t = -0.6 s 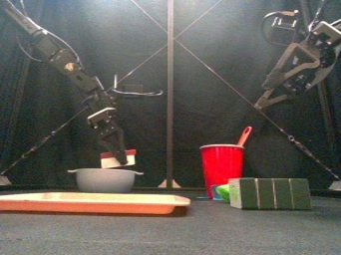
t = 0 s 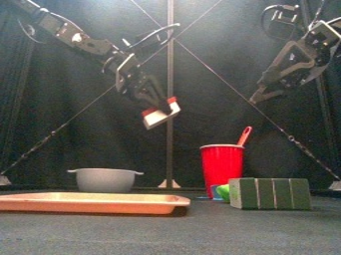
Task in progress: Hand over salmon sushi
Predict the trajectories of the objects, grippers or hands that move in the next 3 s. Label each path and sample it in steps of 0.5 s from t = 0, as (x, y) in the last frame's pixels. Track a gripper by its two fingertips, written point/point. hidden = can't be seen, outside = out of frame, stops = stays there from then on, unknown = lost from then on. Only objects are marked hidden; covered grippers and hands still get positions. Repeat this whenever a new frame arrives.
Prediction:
salmon sushi toy: (161, 113) (192, 98) (222, 88) (229, 89) (232, 90) stops
left gripper: (169, 113)/(161, 114) (202, 96)/(193, 98) (233, 85)/(222, 88) (240, 86)/(229, 89) (244, 86)/(231, 90) (244, 84)/(229, 92) (245, 83)/(227, 93)
right gripper: (257, 84)/(250, 102) (251, 67)/(245, 91) (246, 65)/(238, 90) (246, 69)/(239, 94) (246, 72)/(240, 96) (246, 75)/(240, 94) (246, 76)/(241, 93)

